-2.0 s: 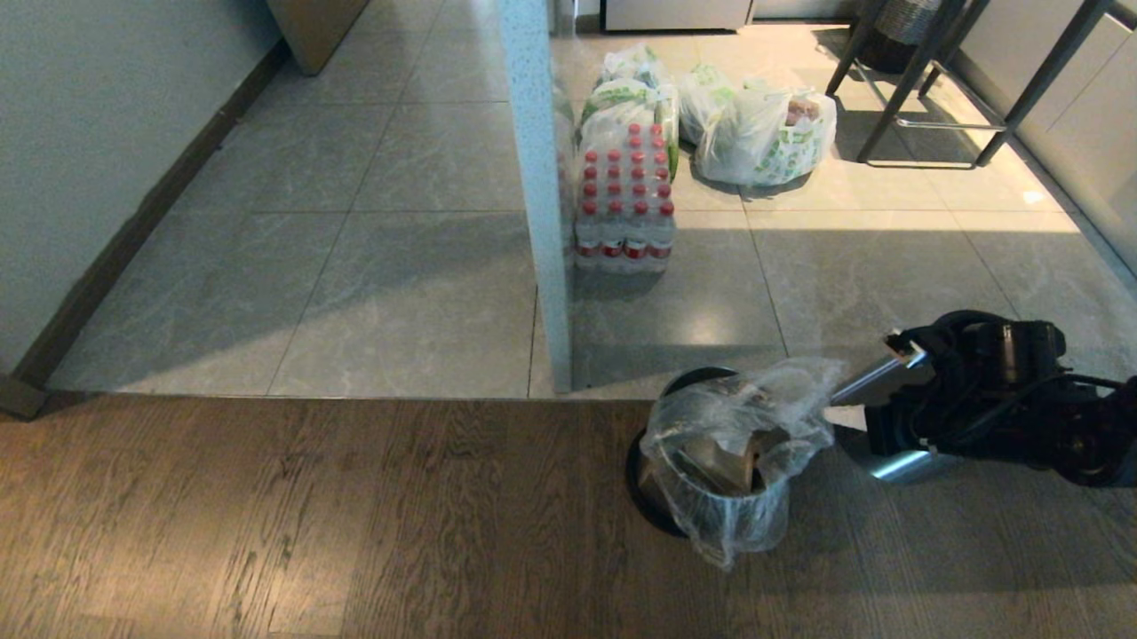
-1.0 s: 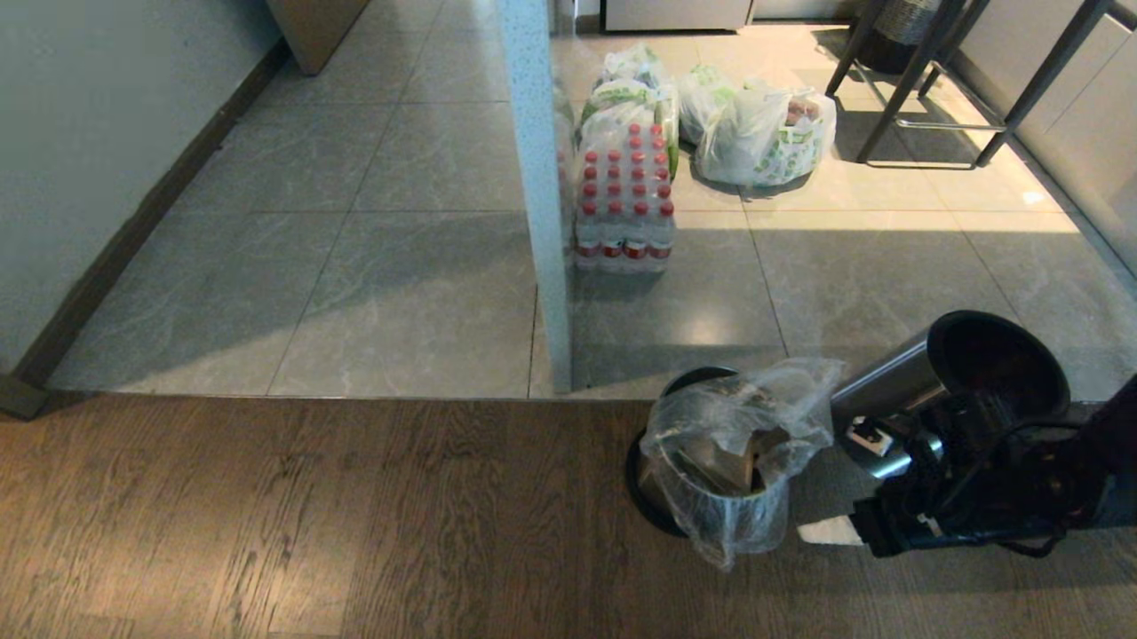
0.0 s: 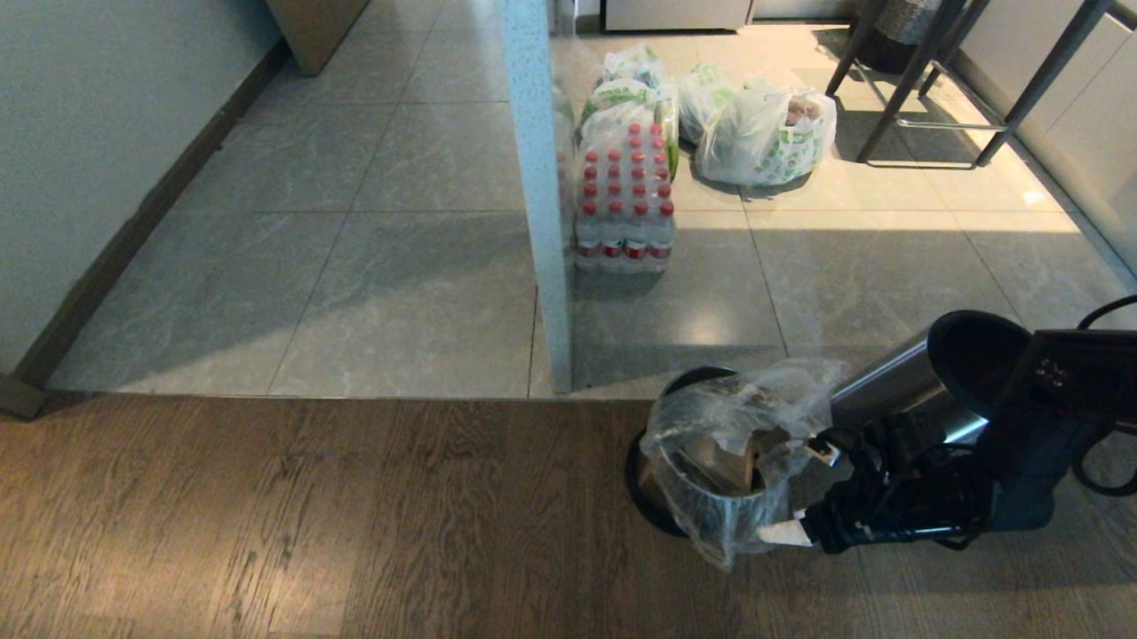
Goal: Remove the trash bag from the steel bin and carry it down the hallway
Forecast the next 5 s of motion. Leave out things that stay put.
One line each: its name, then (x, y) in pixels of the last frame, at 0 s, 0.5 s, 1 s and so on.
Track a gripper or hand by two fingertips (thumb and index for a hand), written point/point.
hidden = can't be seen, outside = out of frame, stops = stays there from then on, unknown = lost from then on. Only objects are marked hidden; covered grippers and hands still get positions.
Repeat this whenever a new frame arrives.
robot's right gripper: (758, 539)/(793, 517) (751, 536)/(786, 512) (757, 530)/(778, 515) (767, 523)/(767, 523) (784, 512)/(785, 512) (798, 491)/(798, 490) (779, 462)/(780, 462) (814, 511)/(815, 510) (829, 540)/(829, 539) (800, 529)/(800, 527) (792, 534)/(792, 533)

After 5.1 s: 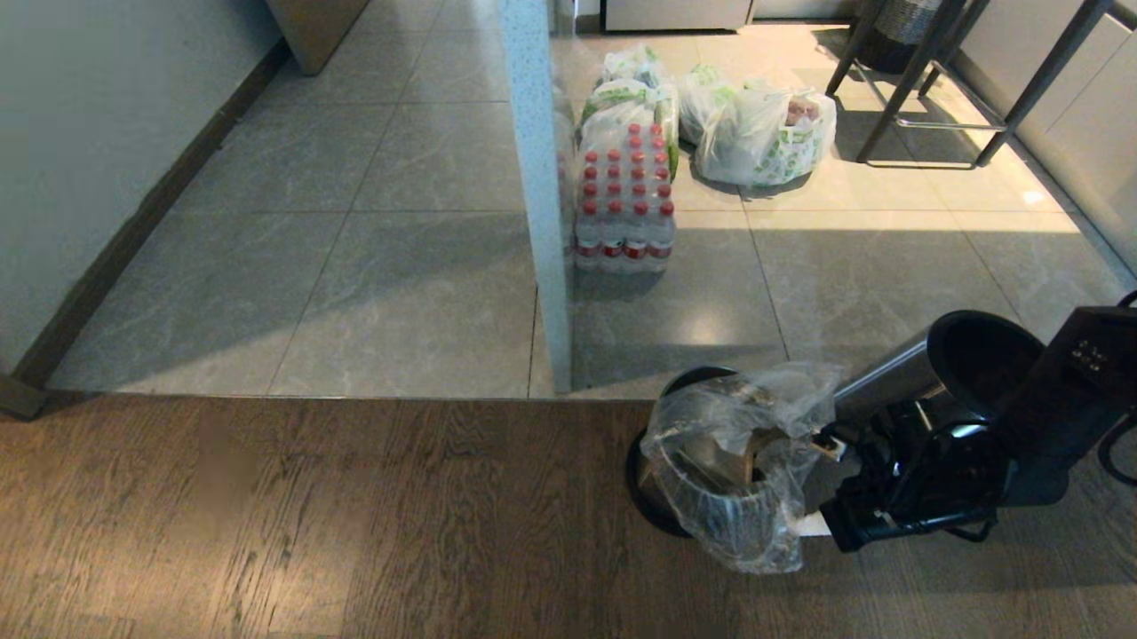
clear plastic trash bag: (737, 458) (736, 450) (729, 437) (723, 436) (718, 436) (727, 440) (728, 438) (728, 438) (728, 438) stops
robot's right gripper: (790, 530)/(791, 530) (777, 494)/(778, 494) (764, 471)/(765, 471) (750, 453)/(751, 453) (718, 419)/(719, 419) (717, 398)/(718, 398) (777, 462)/(779, 462) (806, 552)/(807, 552) (784, 539)/(785, 539) (774, 510)/(775, 510) (766, 484)/(767, 484)

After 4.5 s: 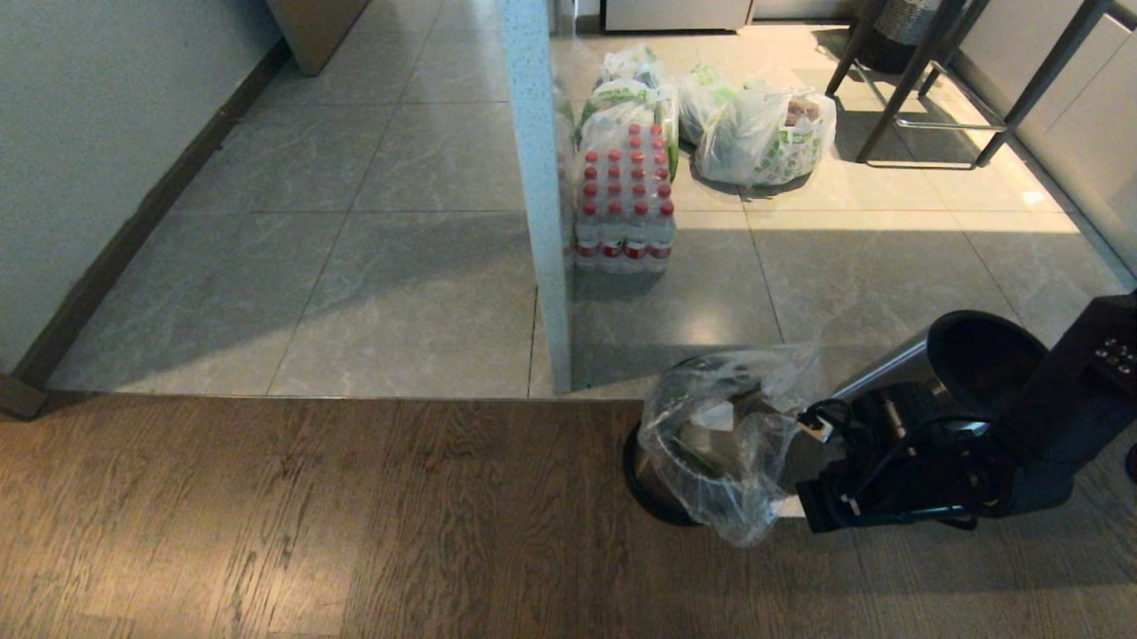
clear plastic trash bag: (725, 435) (721, 433) (718, 431) (713, 430) (709, 432) (707, 433) (707, 433) (709, 436) (704, 438) stops
robot's right gripper: (774, 511)/(775, 511) (767, 486)/(768, 486) (732, 446)/(733, 446) (722, 426)/(723, 426) (704, 399)/(705, 399) (705, 404)/(706, 404) (695, 418)/(727, 413) (688, 409)/(737, 404) (671, 395)/(728, 395) (651, 397)/(712, 393) (652, 399)/(703, 393)

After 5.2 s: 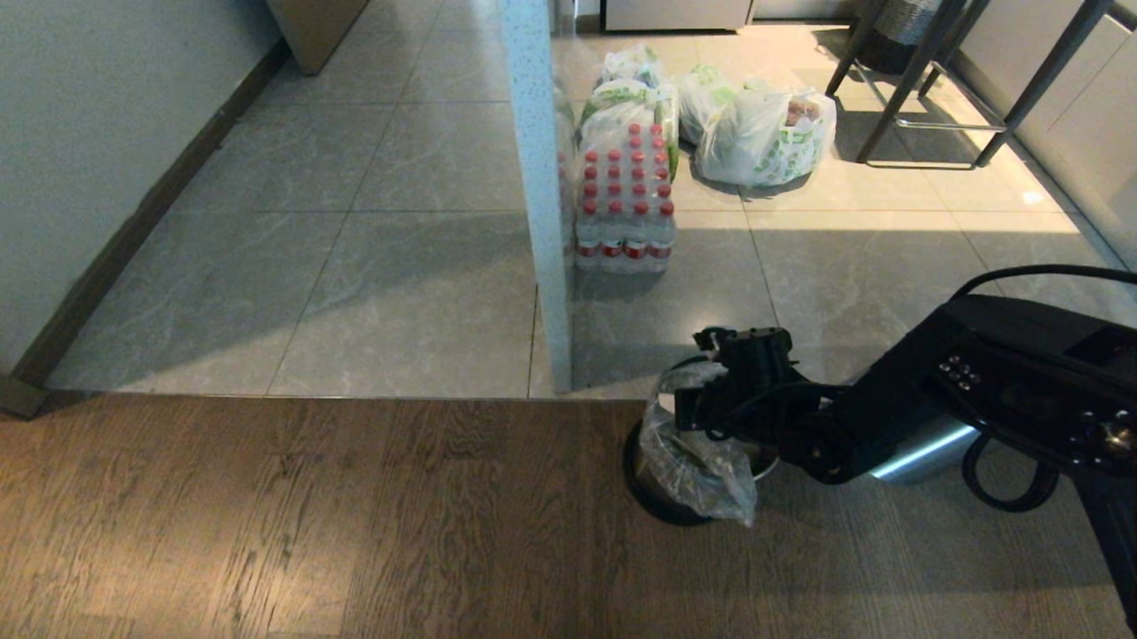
clear plastic trash bag: (698, 442) (704, 444) (733, 419) (791, 394) (921, 401) (1006, 568) (999, 637) (1013, 637) (1008, 637) (1004, 637) (1017, 637)
robot's right gripper: (660, 399)/(696, 395) (683, 399)/(684, 399) (715, 352)/(717, 352) (780, 301)/(782, 301) (983, 253)/(985, 252) (1135, 574)/outside outside outside stops

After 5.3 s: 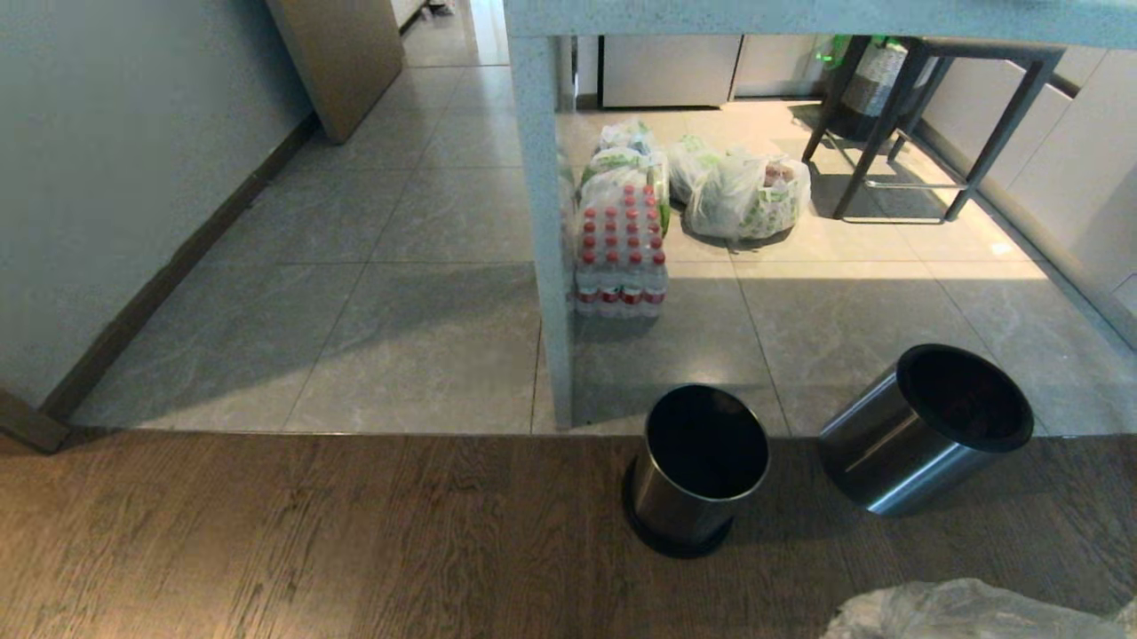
clear plastic trash bag: (986, 637) (1006, 637) (1027, 637) (1045, 637) (1042, 637) (1045, 637) (1044, 637) (1040, 637) (1041, 637) (1098, 637) (1041, 637)
steel bin with black base: (695, 469) (691, 494) (687, 519) (686, 537) (685, 538) (702, 537) (745, 535) (797, 533) (847, 532) (897, 531) (947, 529)
hand on the left: outside outside outside outside outside (504, 14)/(499, 19) (475, 15)/(472, 21) (468, 11)/(470, 16) (474, 16)/(478, 21) (501, 13)/(508, 20) (476, 4)/(480, 11)
hand on the right: outside outside outside outside outside outside (495, 14)/(488, 19) (492, 9)/(484, 14) (494, 7)/(485, 12) (521, 2)/(513, 9) outside

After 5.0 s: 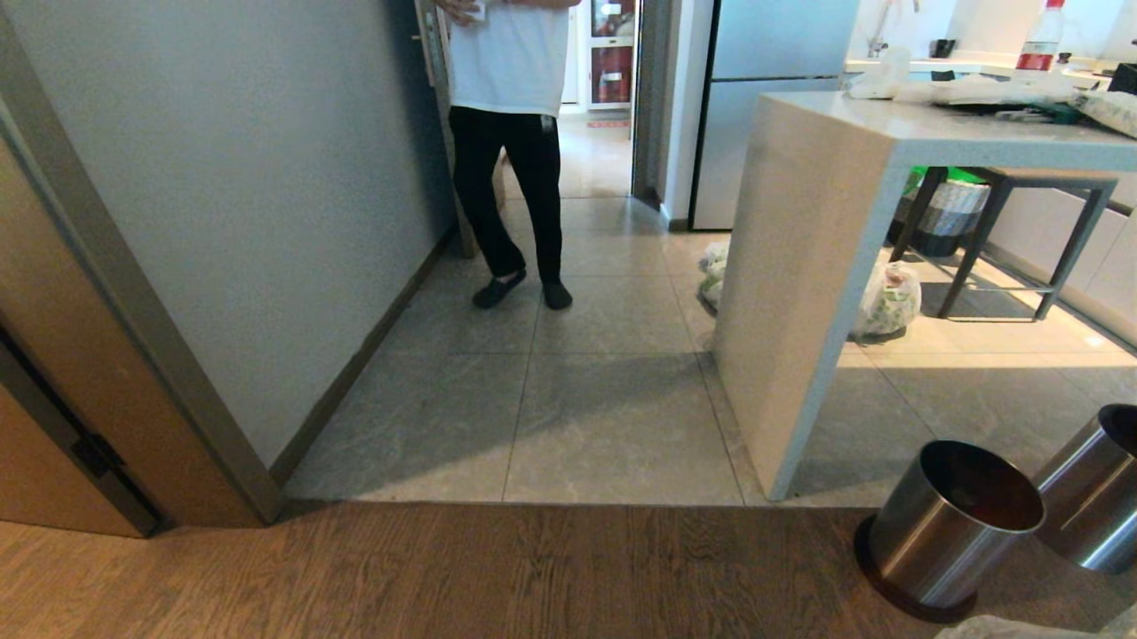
steel bin with black base: (947, 529) (952, 527) (974, 550) (996, 575) (1023, 603) (1068, 634) hidden hidden hidden hidden hidden
hand on the left: (476, 4)/(480, 11) (343, 4)/(350, 11) outside outside outside outside outside outside outside outside outside

